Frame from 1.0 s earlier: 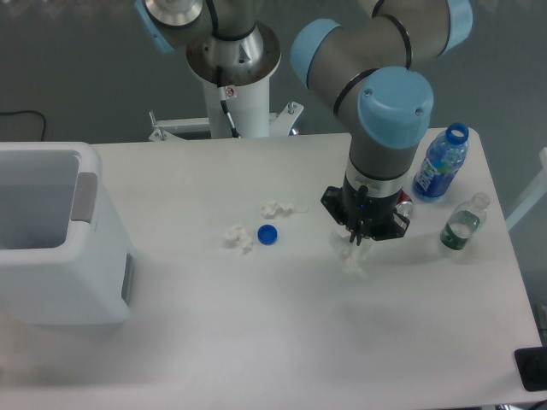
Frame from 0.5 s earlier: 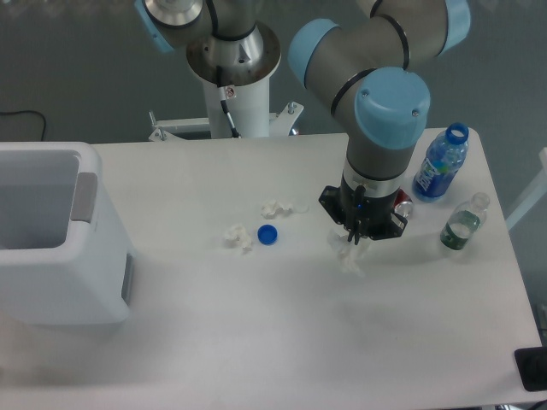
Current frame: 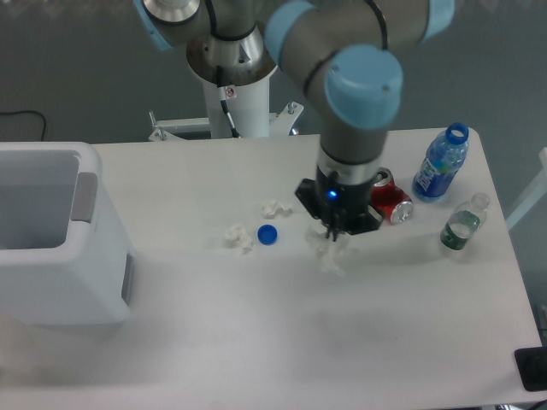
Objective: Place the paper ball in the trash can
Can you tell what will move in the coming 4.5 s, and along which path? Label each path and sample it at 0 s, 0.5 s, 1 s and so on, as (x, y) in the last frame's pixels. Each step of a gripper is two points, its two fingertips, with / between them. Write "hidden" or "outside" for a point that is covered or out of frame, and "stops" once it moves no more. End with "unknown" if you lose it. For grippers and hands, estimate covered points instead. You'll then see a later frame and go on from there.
crumpled white paper ball: (328, 251) (251, 237) (174, 224) (85, 194) (46, 186) hidden hidden hidden hidden hidden
gripper: (338, 236)/(337, 235) (266, 224)/(265, 223) (176, 199)/(174, 198) (91, 172)/(88, 170) (43, 168)/(33, 159) (40, 179)/outside (58, 186)/(13, 145) (178, 209)/(123, 180) (304, 242)/(257, 217) (352, 257)/(309, 229)

